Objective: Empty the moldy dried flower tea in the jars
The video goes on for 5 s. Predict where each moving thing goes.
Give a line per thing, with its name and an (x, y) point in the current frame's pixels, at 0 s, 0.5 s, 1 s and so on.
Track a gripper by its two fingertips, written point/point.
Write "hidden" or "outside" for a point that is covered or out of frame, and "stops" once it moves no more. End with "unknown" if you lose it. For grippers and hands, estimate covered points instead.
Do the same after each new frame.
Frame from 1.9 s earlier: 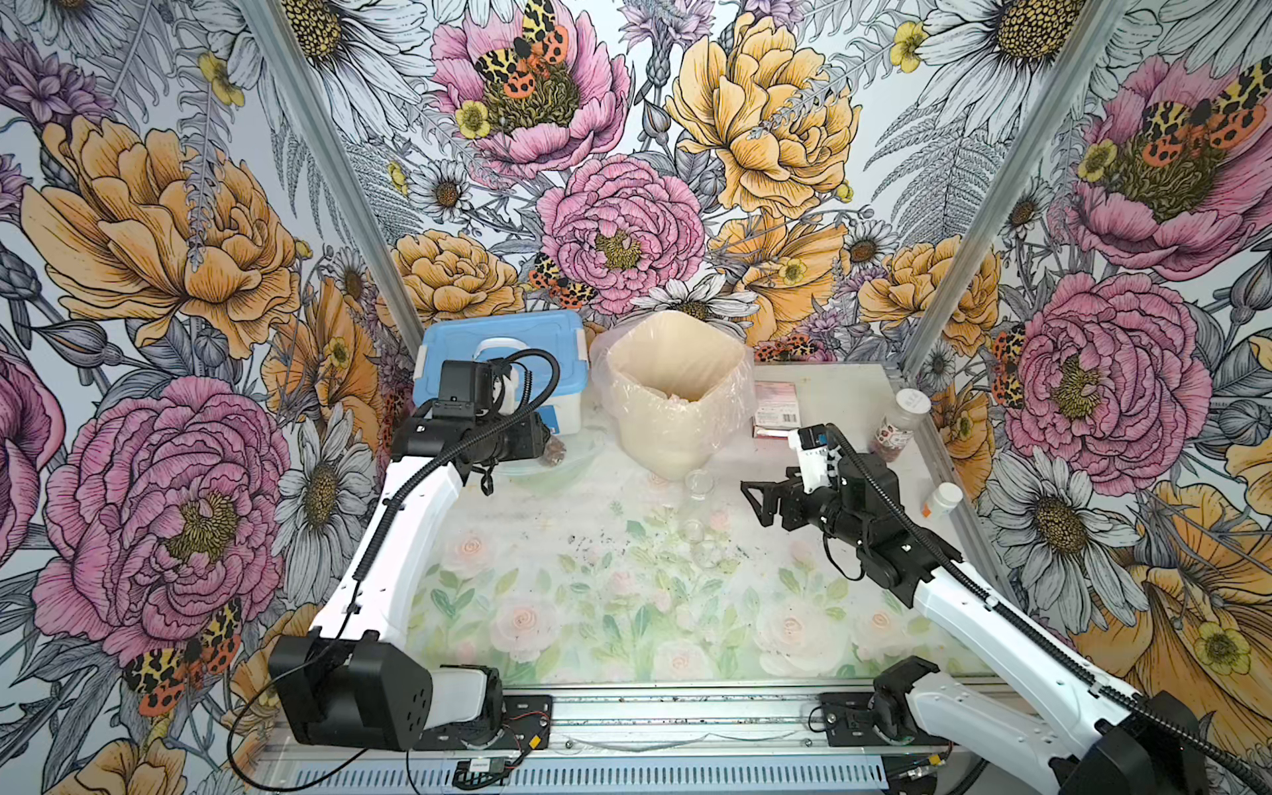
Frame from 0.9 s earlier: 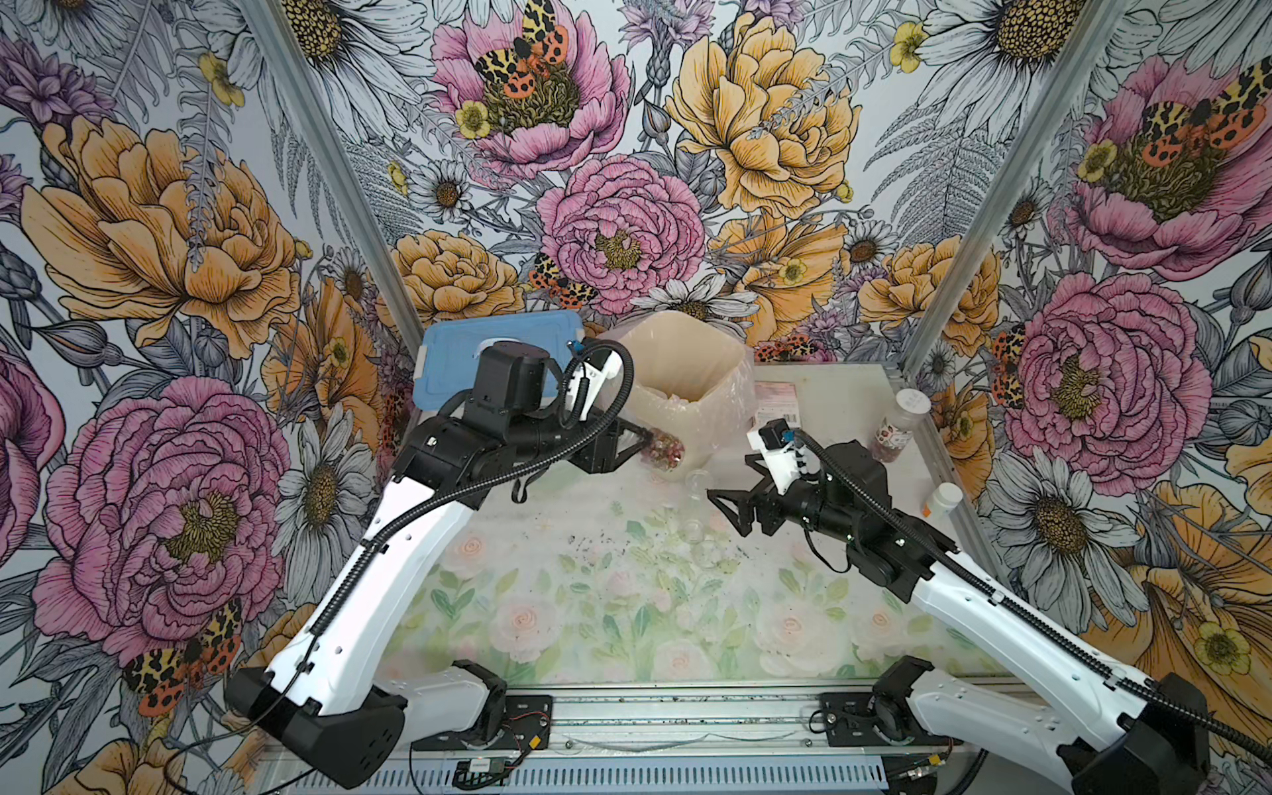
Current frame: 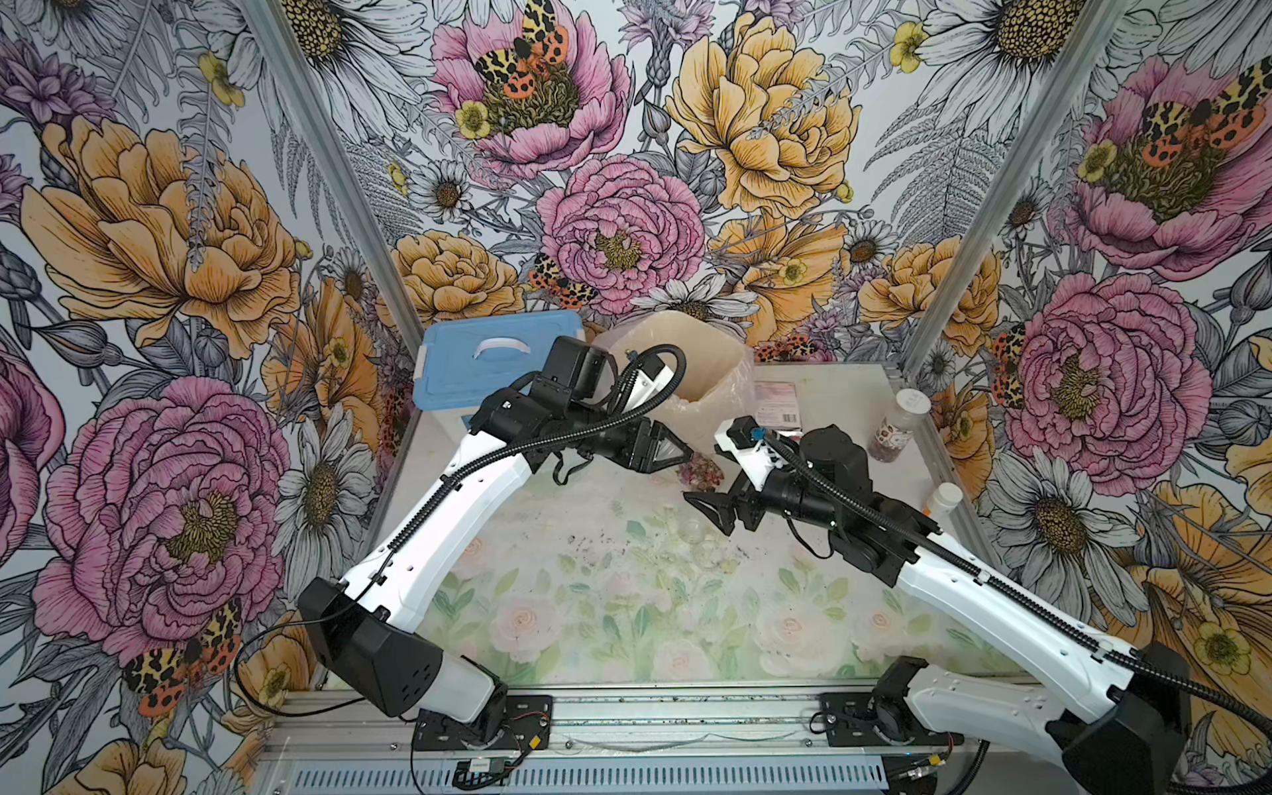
clear jar of dried flower tea: (692, 467) (696, 467) (697, 468) (700, 469) (705, 471) (715, 471) (714, 476) (713, 479) (713, 479) (723, 468) (741, 455)
clear jar lid: (678, 453) (682, 453) (683, 453) (686, 453) (693, 452) (703, 450) (702, 454) (702, 457) (702, 457) (710, 448) (725, 439)
robot's left gripper: (670, 448)/(690, 456) (675, 451)/(694, 458) (676, 454)/(694, 460) (676, 455)/(695, 461) (665, 448)/(697, 459) (633, 421)/(657, 458) (670, 441)/(681, 480) (685, 451)/(692, 480) (687, 450)/(693, 469) (692, 441)/(707, 456) (709, 437)/(732, 445)
robot's right gripper: (685, 495)/(714, 452) (677, 486)/(698, 452) (676, 487)/(691, 460) (675, 490)/(690, 462) (679, 496)/(694, 470) (701, 494)/(712, 471) (698, 507)/(704, 483) (698, 508)/(703, 485) (698, 509)/(702, 486) (703, 493)/(715, 469) (720, 469)/(743, 451)

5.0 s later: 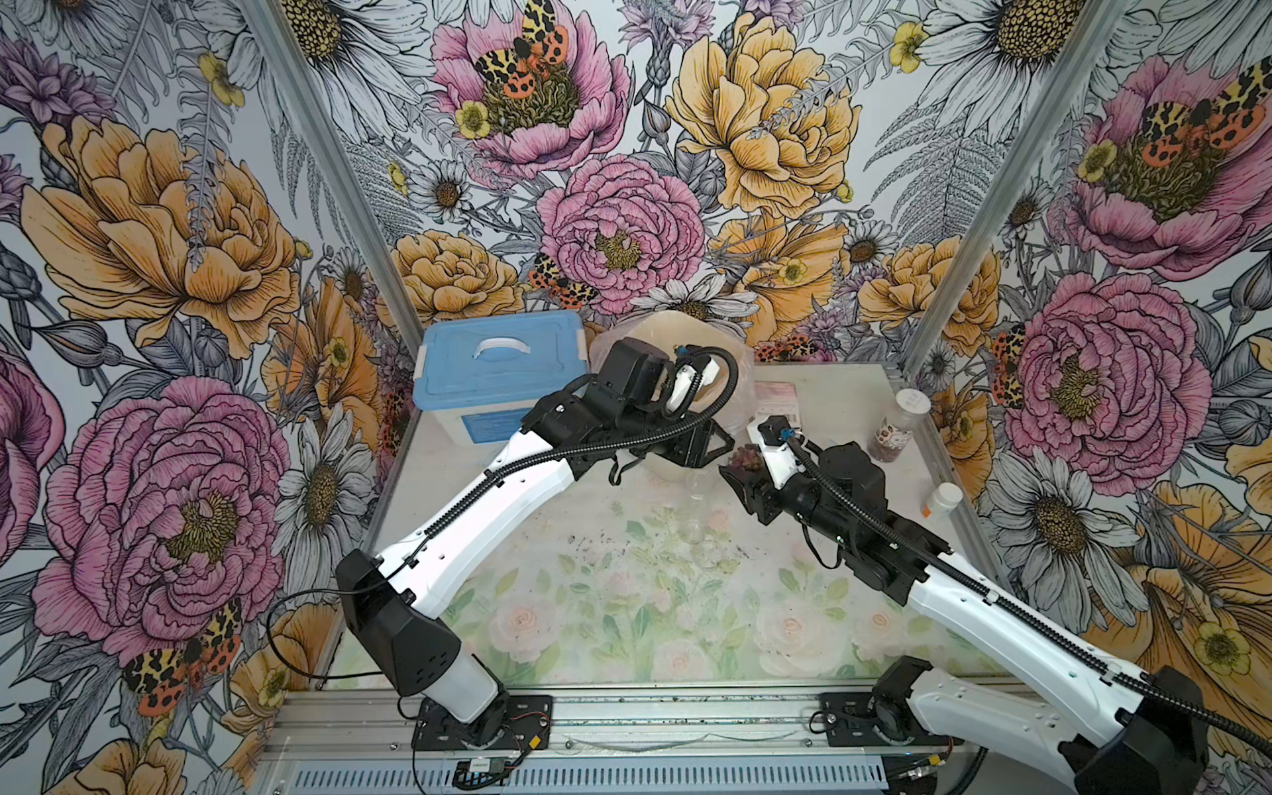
clear jar of dried flower tea: (741, 455) (735, 461) (716, 478) (710, 483) (711, 481) (723, 471) (733, 461) (727, 465) (712, 469) stops
clear jar lid: (725, 439) (721, 443) (703, 455) (698, 459) (698, 459) (711, 448) (723, 437) (715, 441) (702, 443) stops
robot's left gripper: (709, 437)/(732, 446) (683, 424)/(715, 443) (683, 440)/(694, 476) (690, 444)/(698, 474) (692, 450)/(697, 468) (701, 437)/(718, 452) (709, 430)/(734, 436) (690, 428)/(721, 445) (678, 432)/(687, 470) (690, 442)/(694, 470) (694, 444)/(698, 460)
robot's right gripper: (720, 469)/(743, 450) (716, 480)/(735, 459) (694, 506)/(703, 481) (693, 513)/(700, 489) (693, 513)/(699, 488) (698, 493)/(712, 470) (712, 481)/(733, 461) (709, 488)/(726, 467) (694, 501)/(702, 477) stops

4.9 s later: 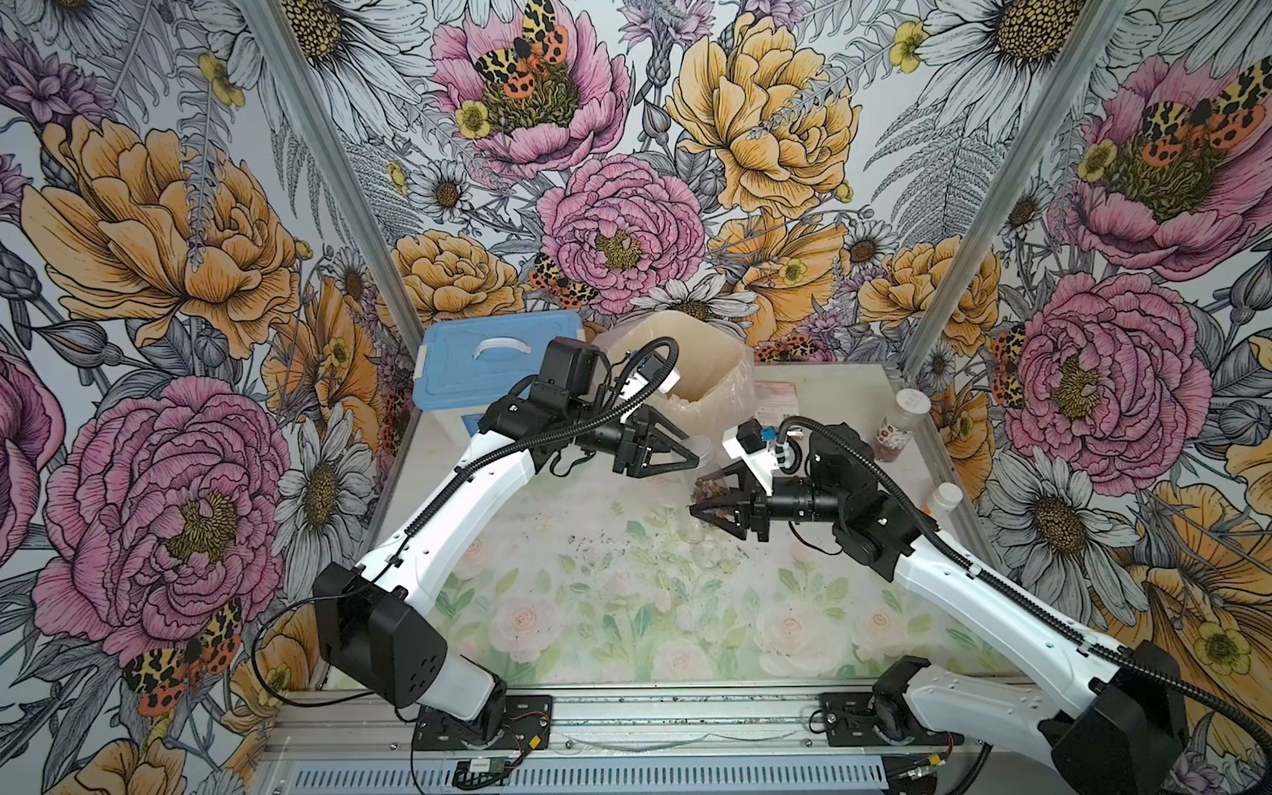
clear jar lid: (696, 449) (711, 438) (718, 433) (710, 439) (701, 448) (694, 455) (694, 455) (700, 447) (701, 444) (694, 450) (688, 455)
robot's left gripper: (693, 445)/(696, 461) (703, 432)/(725, 441) (706, 425)/(733, 431) (668, 422)/(700, 446) (679, 438)/(686, 471) (684, 444)/(690, 468) (688, 447)/(694, 467) (694, 437)/(713, 451) (688, 429)/(717, 436) (652, 415)/(685, 443) (674, 438)/(686, 470)
robot's right gripper: (690, 510)/(696, 486) (700, 485)/(717, 465) (706, 478)/(726, 460) (700, 491)/(715, 470) (687, 513)/(694, 489) (686, 516)/(692, 492) (685, 516)/(691, 493) (689, 496)/(702, 475) (692, 486)/(709, 466) (688, 499)/(700, 477) (681, 513)/(688, 489)

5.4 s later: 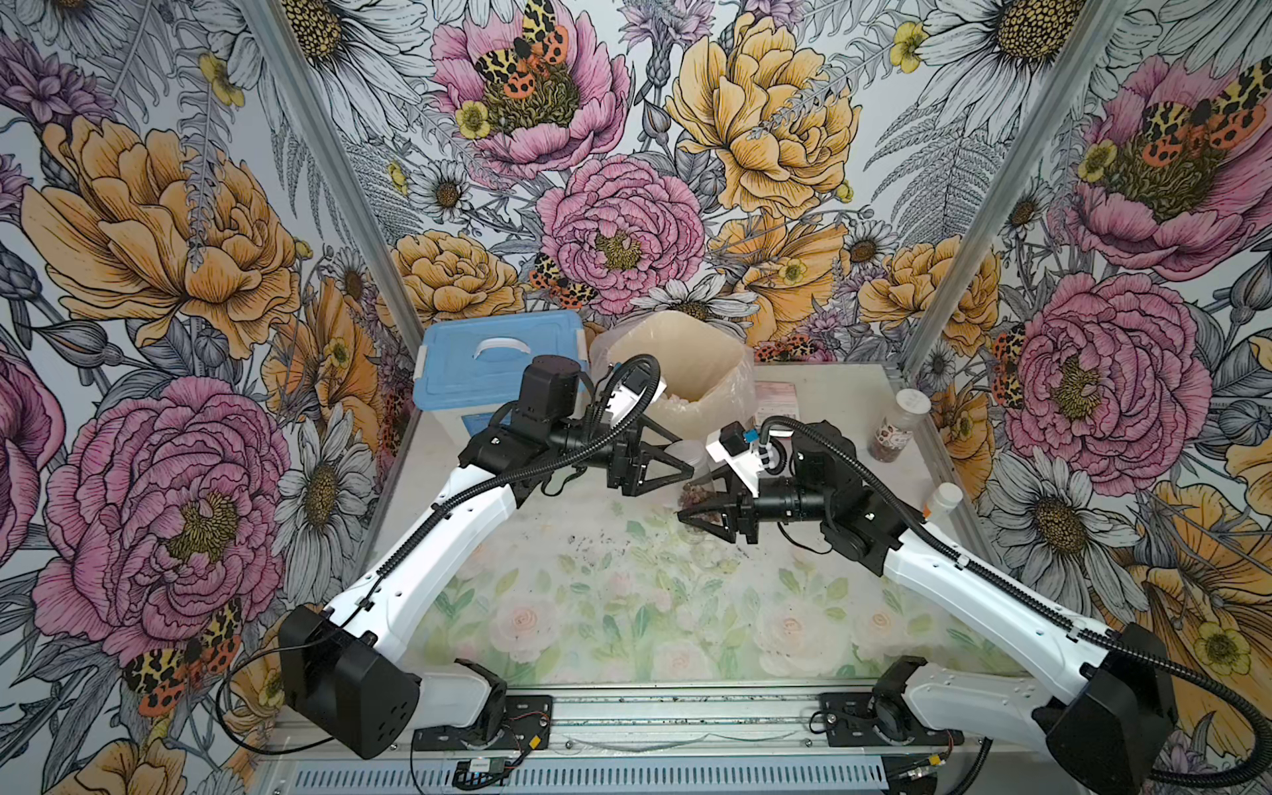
clear jar of dried flower tea: (696, 483) (698, 479) (704, 471) (702, 473) (700, 474) (697, 480) (694, 487) (694, 486) (703, 471) (711, 459) (715, 454)
clear jar lid: (686, 457) (688, 454) (694, 447) (692, 449) (690, 451) (687, 455) (684, 461) (684, 460) (691, 445) (696, 428) (673, 419)
robot's left gripper: (682, 445)/(691, 472) (684, 444)/(698, 461) (681, 435)/(708, 440) (677, 432)/(715, 441) (648, 415)/(687, 439) (663, 432)/(676, 464) (677, 443)/(687, 477) (677, 446)/(688, 467) (680, 435)/(703, 445) (683, 421)/(710, 425) (668, 412)/(695, 413)
robot's right gripper: (679, 514)/(685, 491) (679, 510)/(687, 488) (686, 492)/(700, 472) (688, 490)/(702, 469) (685, 497)/(698, 475) (681, 518)/(686, 495) (679, 521)/(684, 497) (678, 520)/(684, 497) (683, 498)/(698, 478) (693, 479)/(713, 461) (697, 476)/(718, 458)

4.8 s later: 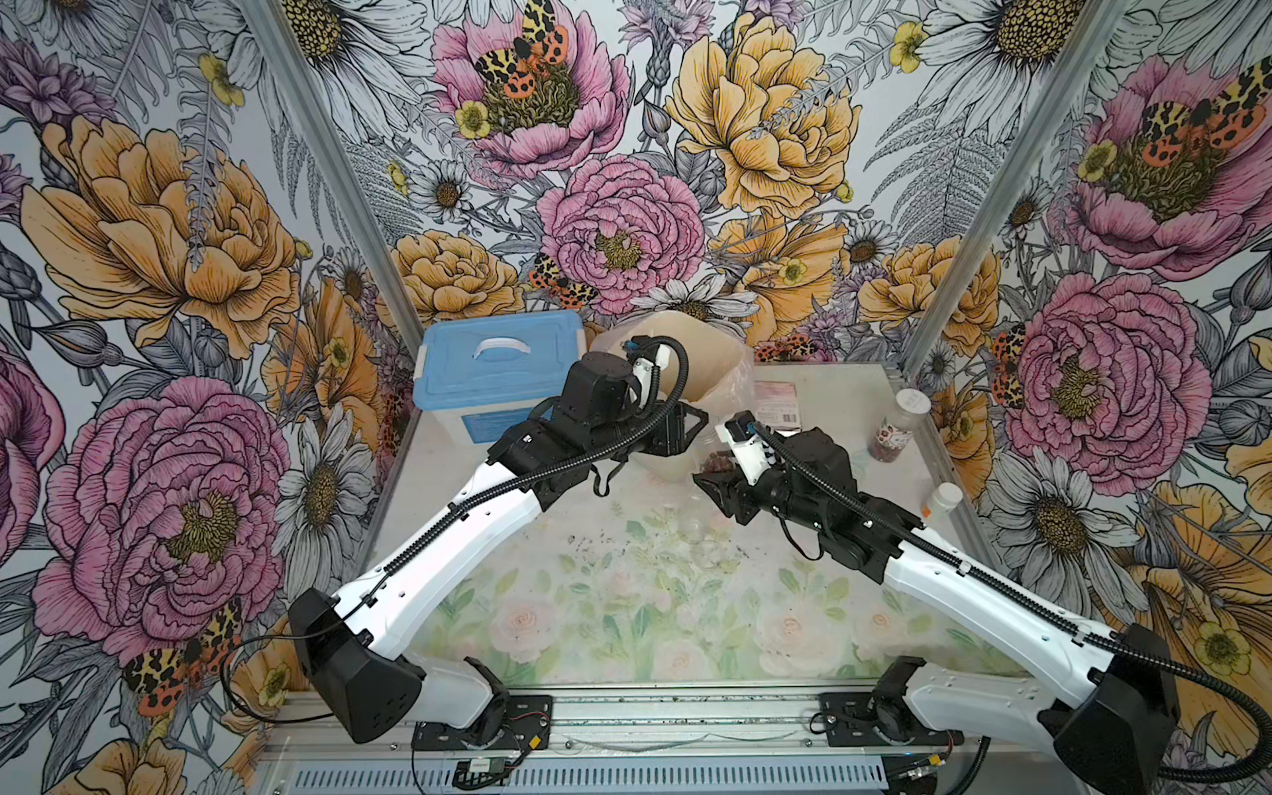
clear jar of dried flower tea: (713, 455) (718, 453) (719, 453) (723, 455) (725, 457) (726, 457) (731, 437) (737, 392) (733, 367) (721, 365) (710, 367)
clear jar lid: (696, 419) (638, 417) (606, 477) (629, 500) (634, 510) stops
robot's left gripper: (677, 416)/(704, 418) (618, 416)/(645, 415) (584, 474)/(611, 473) (616, 493)/(642, 495) (622, 502)/(647, 504) (617, 513)/(649, 516) (603, 490)/(647, 491) (583, 483)/(629, 478) stops
robot's right gripper: (696, 476)/(717, 458) (699, 476)/(719, 458) (700, 476)/(720, 457) (703, 478)/(724, 459) (705, 482)/(726, 462) (707, 482)/(727, 462) (718, 464)/(740, 443) (742, 417)/(764, 394) (764, 389)/(780, 363) (770, 377)/(781, 349) (768, 372)/(774, 343)

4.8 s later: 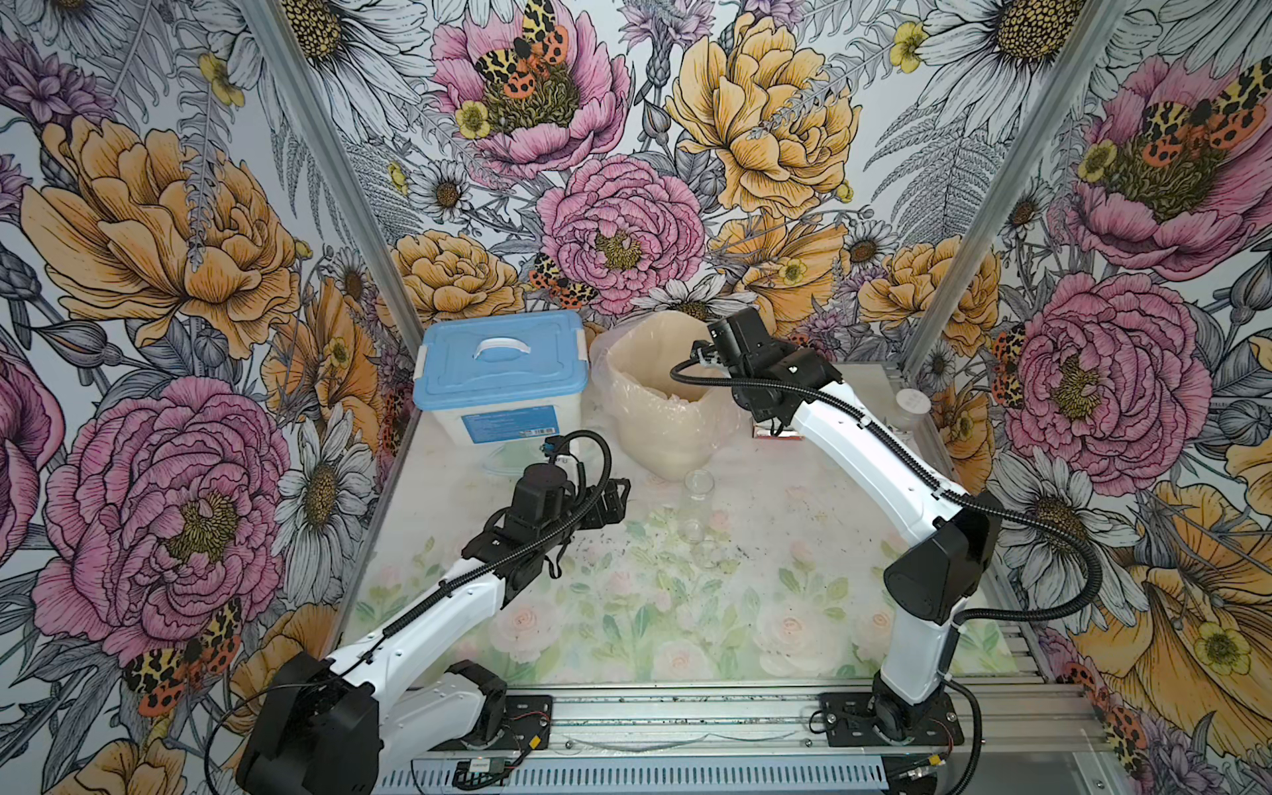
clear jar of dried flower tea: (713, 364) (704, 372) (695, 380) (686, 388) (688, 384) (690, 386) (692, 382) (693, 379) (697, 369) (725, 350) (735, 379)
robot's left gripper: (583, 489)/(628, 484) (583, 491)/(626, 485) (585, 491)/(627, 484) (586, 491)/(627, 484) (587, 492)/(628, 485) (589, 490)/(629, 483) (590, 490)/(629, 483) (590, 491)/(629, 483) (590, 490)/(629, 482) (582, 458)/(620, 449) (608, 384)/(640, 385)
robot's right gripper: (769, 371)/(777, 343) (768, 366)/(771, 336) (759, 364)/(755, 336) (752, 356)/(741, 331) (749, 340)/(734, 316) (745, 339)/(728, 317) (747, 331)/(730, 308) (752, 337)/(735, 314) (755, 353)/(750, 326) (753, 354)/(764, 324) (729, 406)/(744, 377)

